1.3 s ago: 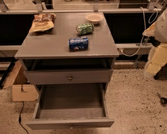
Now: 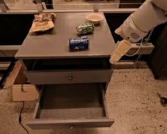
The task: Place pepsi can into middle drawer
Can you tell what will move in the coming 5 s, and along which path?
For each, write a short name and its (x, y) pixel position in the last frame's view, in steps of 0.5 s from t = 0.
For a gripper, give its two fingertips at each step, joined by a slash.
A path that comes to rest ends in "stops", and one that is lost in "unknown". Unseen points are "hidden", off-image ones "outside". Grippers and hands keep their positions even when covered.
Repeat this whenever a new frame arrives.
blue pepsi can: (78, 43) (78, 43) (78, 43) (78, 43) (78, 43) (76, 44) (76, 43) (81, 44) (83, 50) (83, 58) (76, 70)
robot gripper with yellow fingers: (112, 62)/(113, 57) (106, 60)/(107, 54) (99, 56)/(100, 50) (93, 52)/(93, 46) (87, 52)/(87, 44) (83, 50)/(84, 43) (82, 48)/(82, 42) (86, 51)/(87, 45) (89, 58)/(89, 51) (88, 66)/(89, 59) (81, 78)/(82, 71)

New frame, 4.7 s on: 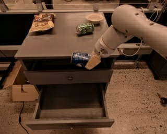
blue pepsi can: (82, 60) (73, 75) (64, 91) (64, 92) (68, 97) (73, 101) (76, 101) (75, 100) (75, 99) (75, 100) (75, 103)
robot gripper with yellow fingers: (87, 68)/(88, 61) (78, 84)/(79, 77) (68, 99)/(69, 93) (68, 100)/(70, 94) (72, 105)/(73, 98) (76, 108)/(77, 102) (78, 108)/(80, 102) (77, 107)/(79, 102) (77, 106)/(78, 101) (77, 107)/(78, 101) (75, 109)/(77, 101)

